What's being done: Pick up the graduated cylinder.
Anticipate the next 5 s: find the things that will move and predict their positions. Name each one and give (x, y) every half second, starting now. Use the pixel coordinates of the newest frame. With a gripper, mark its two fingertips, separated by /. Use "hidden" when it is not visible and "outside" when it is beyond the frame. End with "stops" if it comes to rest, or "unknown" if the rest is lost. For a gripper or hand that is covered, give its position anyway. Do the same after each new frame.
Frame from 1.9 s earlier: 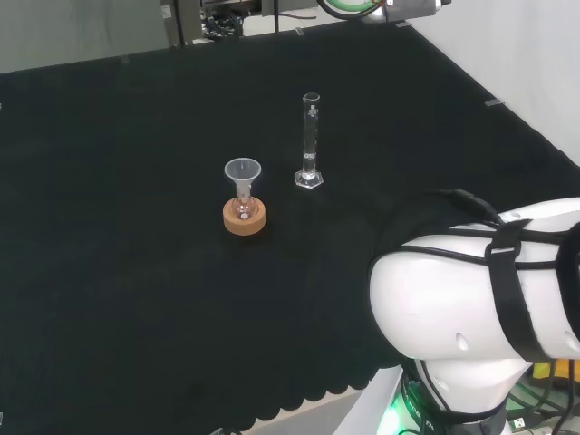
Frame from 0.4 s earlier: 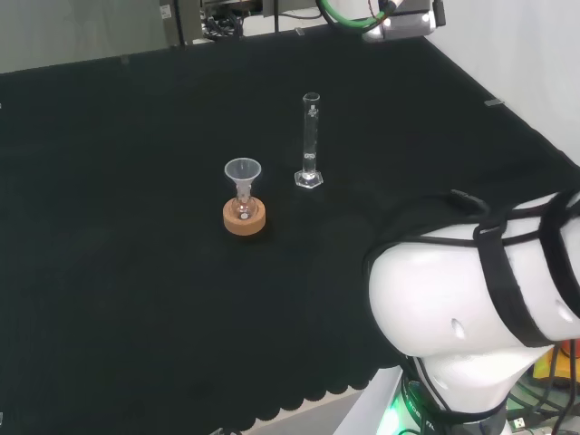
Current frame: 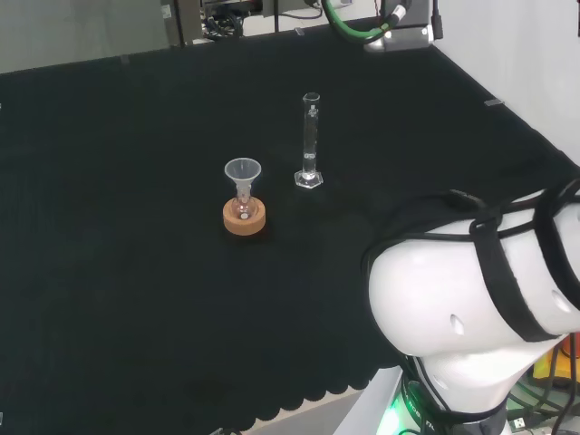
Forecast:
black and white robot gripper: outside (318, 38)/(329, 9) (321, 56)/(331, 20) (326, 76)/(332, 38) (335, 92)/(337, 56) (353, 72)/(354, 35) (358, 60)/(359, 24) (325, 103)/(323, 70) (321, 114)/(317, 80) (321, 120)/(316, 86) (321, 126)/(314, 93)

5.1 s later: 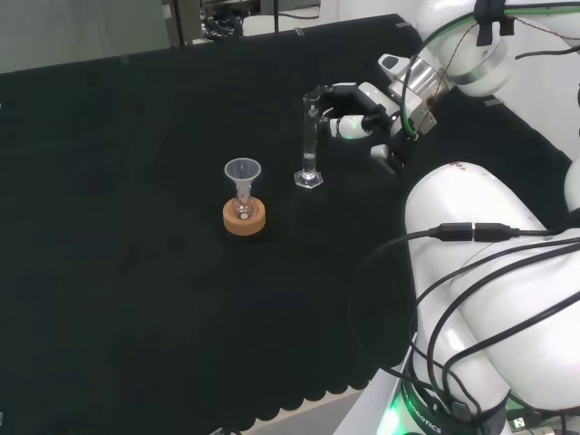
black and white robot gripper: (321, 127)/(314, 93) (314, 134)/(307, 101) (310, 138)/(304, 106) (307, 140)/(300, 109) (305, 142)/(299, 111) (305, 143)/(299, 112) (304, 141)/(299, 111) (304, 143)/(300, 115) (304, 144)/(299, 121) (302, 142)/(300, 123) (302, 138)/(301, 120)

